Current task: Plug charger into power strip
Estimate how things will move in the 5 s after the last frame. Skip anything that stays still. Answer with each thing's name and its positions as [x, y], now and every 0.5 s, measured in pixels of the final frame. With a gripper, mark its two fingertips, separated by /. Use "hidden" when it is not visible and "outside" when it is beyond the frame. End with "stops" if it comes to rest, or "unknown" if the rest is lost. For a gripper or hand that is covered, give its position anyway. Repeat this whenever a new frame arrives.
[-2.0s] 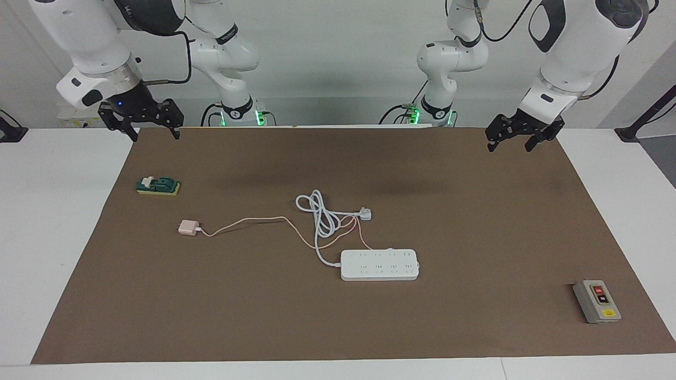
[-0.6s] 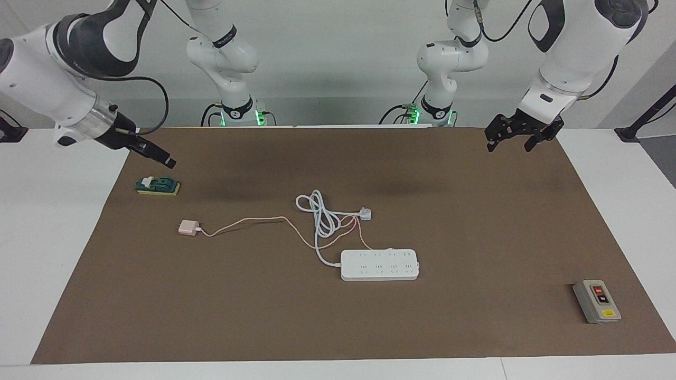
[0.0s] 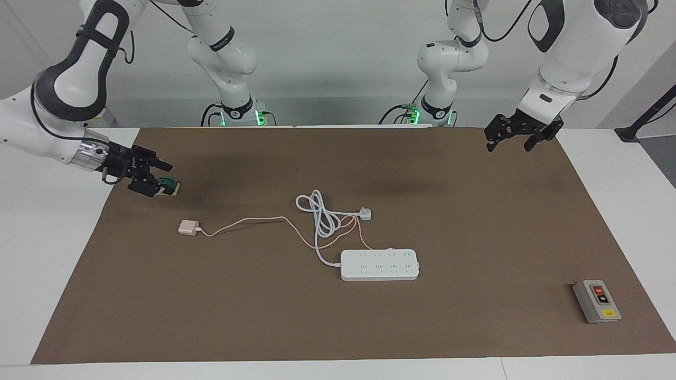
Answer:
pink charger with cable: [189, 227] [189, 227] [189, 227] [189, 227] [189, 227] [189, 226] [195, 224] [213, 220] [265, 213] [326, 208] [354, 212]
robot's left gripper: [491, 148]/[526, 148] [491, 148]/[526, 148] [489, 148]/[524, 148] [479, 150]/[512, 151] [469, 150]/[499, 155] [461, 151]/[484, 160] [455, 158]/[473, 171] [444, 162]/[453, 180] [424, 188]/[422, 202] [398, 209]/[396, 226] [378, 204]/[374, 222]
robot's right gripper: [171, 170]/[174, 191] [180, 184]/[177, 207] [187, 198]/[184, 221] [191, 208]/[188, 231] [191, 215]/[187, 238] [194, 221]/[192, 234] [200, 223]/[199, 235] [216, 217]/[215, 231] [266, 208]/[267, 224] [329, 202]/[331, 218] [360, 206]/[363, 223]

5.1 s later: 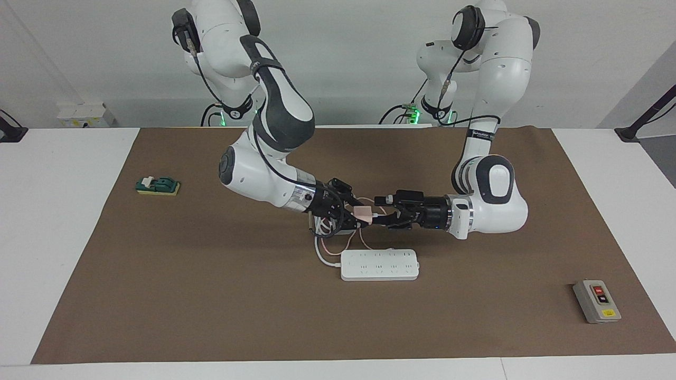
pink charger with cable: [362, 213] [361, 214] [363, 214] [364, 214] [365, 214] [380, 210] [423, 198] [451, 194] [436, 207] [427, 227] [422, 240]
robot's left gripper: [377, 202]/[373, 219] [378, 206]/[374, 223] [367, 207]/[365, 223] [363, 209]/[362, 219] [363, 210]/[362, 215] [376, 206]/[375, 212] [422, 192]/[420, 199] [451, 187]/[452, 196] [430, 202]/[436, 210] [426, 226]/[433, 235] [423, 238]/[430, 247]
robot's right gripper: [362, 208]/[365, 224] [361, 209]/[364, 225] [362, 208]/[365, 225] [364, 208]/[367, 224] [365, 207]/[367, 224] [364, 200]/[368, 231] [342, 203]/[343, 236] [284, 194]/[283, 226] [232, 182]/[247, 204] [186, 176]/[217, 186] [152, 162]/[192, 164]

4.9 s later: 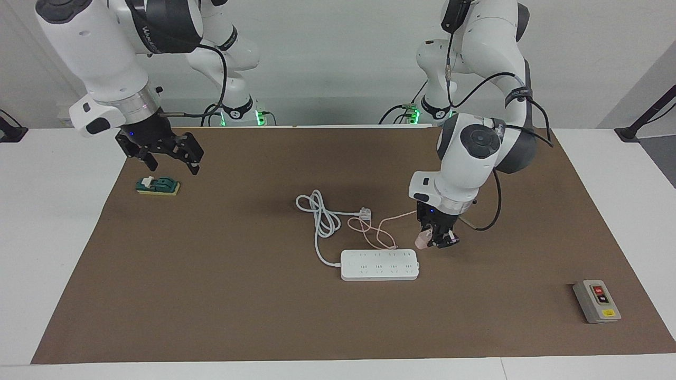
pink charger with cable: [425, 239] [415, 246] [413, 246] [410, 246] stops
robot's left gripper: [424, 236]/[431, 245] [417, 243]/[422, 252] [416, 243]/[420, 252] [412, 244]/[416, 253] stops
robot's right gripper: [156, 167]/[195, 171] [154, 151]/[193, 152] [146, 155]/[185, 156] stops

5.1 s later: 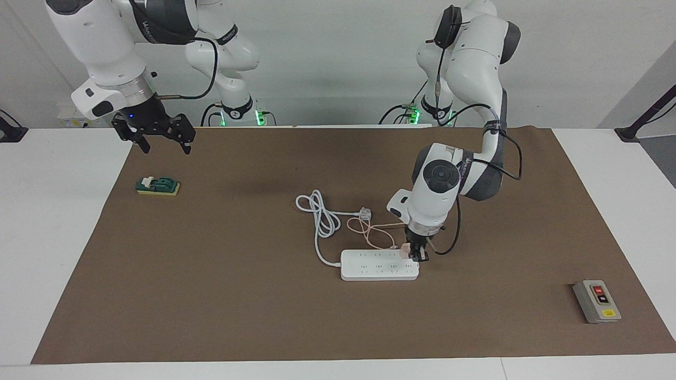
robot's left gripper: [409, 247]/[412, 257] [409, 248]/[411, 257] [409, 248]/[411, 258] [402, 242]/[407, 267] [420, 217]/[434, 246] [442, 149]/[471, 172] [474, 129]/[513, 140] [478, 127]/[515, 128] [486, 129]/[522, 128] [490, 143]/[524, 142] [488, 142]/[522, 141]

